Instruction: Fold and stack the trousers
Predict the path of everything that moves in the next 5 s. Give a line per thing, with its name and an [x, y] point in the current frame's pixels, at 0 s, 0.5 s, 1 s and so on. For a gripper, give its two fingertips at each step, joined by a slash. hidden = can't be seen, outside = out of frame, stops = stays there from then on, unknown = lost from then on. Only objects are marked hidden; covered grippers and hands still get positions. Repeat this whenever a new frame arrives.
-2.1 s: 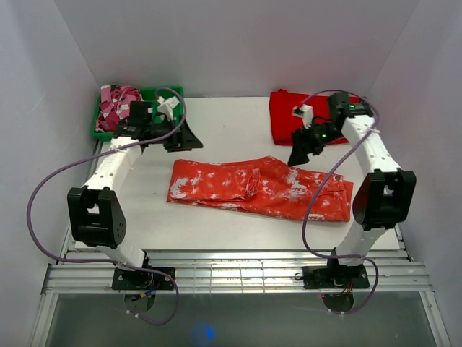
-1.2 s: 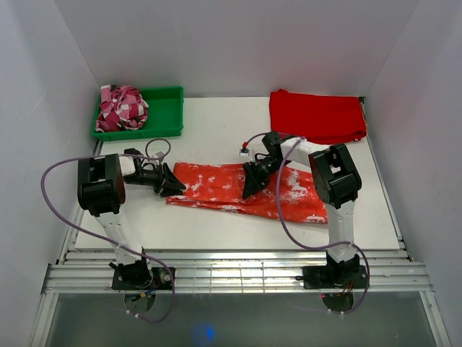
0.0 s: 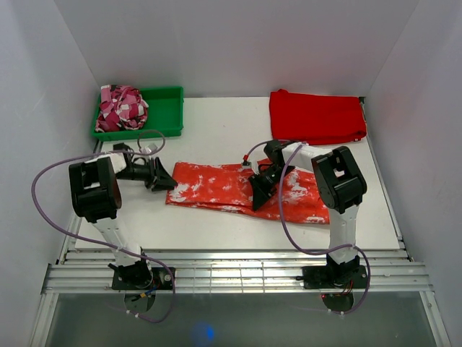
red and white tie-dye trousers: [258, 191] [258, 191] [258, 190] [257, 189] [257, 190] [253, 189] [234, 185] [228, 179] [238, 182] [243, 185] [245, 188]
robot's left gripper: [175, 187]/[178, 183] [189, 165]/[191, 163] [178, 167]/[183, 162] [142, 180]/[151, 174] [165, 186]/[170, 181] [170, 184]/[170, 184] [143, 166]/[143, 166] [172, 144]/[172, 144] [217, 158]/[217, 158] [259, 178]/[259, 178] [279, 186]/[279, 186]
robot's right gripper: [253, 210]/[255, 209] [263, 207]/[266, 204] [311, 197]/[316, 196] [335, 195]/[349, 197] [337, 205]/[353, 210] [335, 200]/[344, 203] [330, 192]/[342, 197] [303, 189]/[314, 196] [293, 198]/[294, 198] stops

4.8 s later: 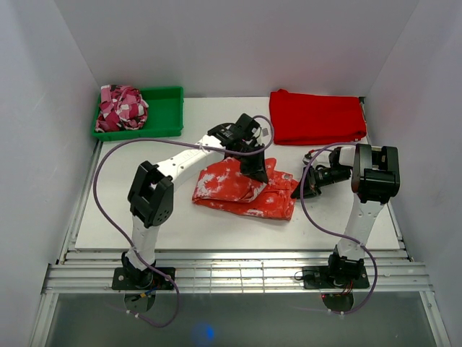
red and white tie-dye trousers: [245, 188] [246, 187] [247, 187] [248, 188] [248, 188] [248, 188] [251, 190] [258, 189] [261, 188] [259, 187] [257, 186]
robot's left gripper: [267, 182]/[268, 182] [283, 188]/[284, 188] [288, 191]/[288, 191] [293, 196]/[293, 196] [276, 189]/[293, 185] [227, 146]/[233, 145] [225, 200]/[229, 195] [219, 192]/[222, 188] [232, 164]/[236, 160] [223, 158]/[229, 153] [221, 163]/[225, 160]
robot's right gripper: [291, 197]/[291, 197] [289, 197]/[289, 197] [289, 196]/[289, 197] [288, 196]/[288, 197] [300, 187]/[306, 190] [279, 159]/[284, 153] [277, 219]/[281, 220] [282, 206]/[289, 206] [288, 166]/[294, 164] [294, 160]/[302, 161] [289, 173]/[293, 172]

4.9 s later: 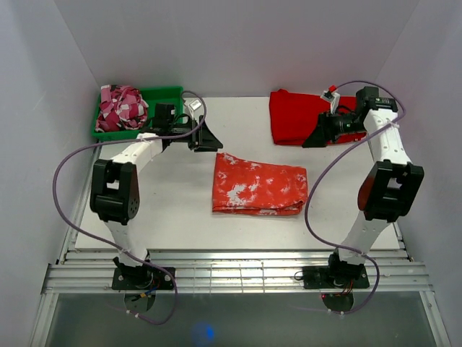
red and white tie-dye trousers: [257, 186] [261, 188] [263, 187] [263, 187] [263, 187] [260, 186] [257, 182] [257, 180] [258, 179] stops
robot's left gripper: [218, 150]/[223, 147] [223, 196]/[229, 191] [219, 178]/[228, 177] [205, 112]/[221, 131] [244, 162]/[251, 186] [271, 181]/[273, 206] [281, 194]/[282, 217] [280, 190]/[281, 195] [281, 190]/[281, 191] [282, 185]/[282, 187] [285, 183]/[286, 185]
robot's right gripper: [301, 146]/[308, 142] [287, 211]/[292, 212] [289, 188]/[298, 185] [312, 155]/[332, 140] [310, 194]/[325, 199] [294, 198]/[300, 202] [290, 189]/[291, 190] [290, 186]/[291, 188] [293, 178]/[304, 191] [290, 181]/[296, 197] [288, 173]/[291, 186]

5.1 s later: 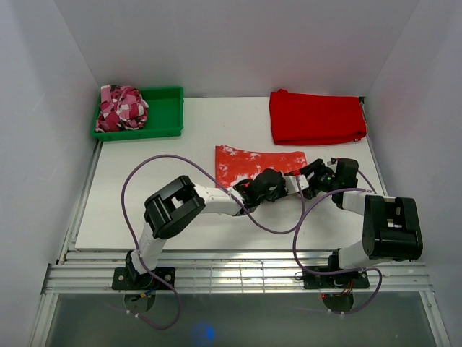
red and white tie-dye trousers: [260, 176] [259, 176] [259, 176] [260, 176] [261, 176] [271, 161] [302, 110] [311, 109] [312, 111] stops
robot's left gripper: [285, 183]/[286, 185] [279, 178]/[287, 196] [206, 166]/[224, 170] [209, 200]/[222, 195] [224, 195]/[224, 195] [237, 160]/[237, 160] [267, 120]/[267, 120] [280, 124]/[280, 124] [279, 125]/[279, 125] [254, 128]/[268, 136] [219, 94]/[236, 100]
robot's right gripper: [288, 173]/[291, 185] [290, 179]/[291, 182] [291, 183]/[293, 186] [292, 184]/[295, 187] [294, 185]/[296, 187] [305, 155]/[309, 156] [333, 119]/[337, 120] [346, 118]/[350, 119] [343, 122]/[347, 122] [350, 113]/[371, 116] [349, 97]/[371, 98]

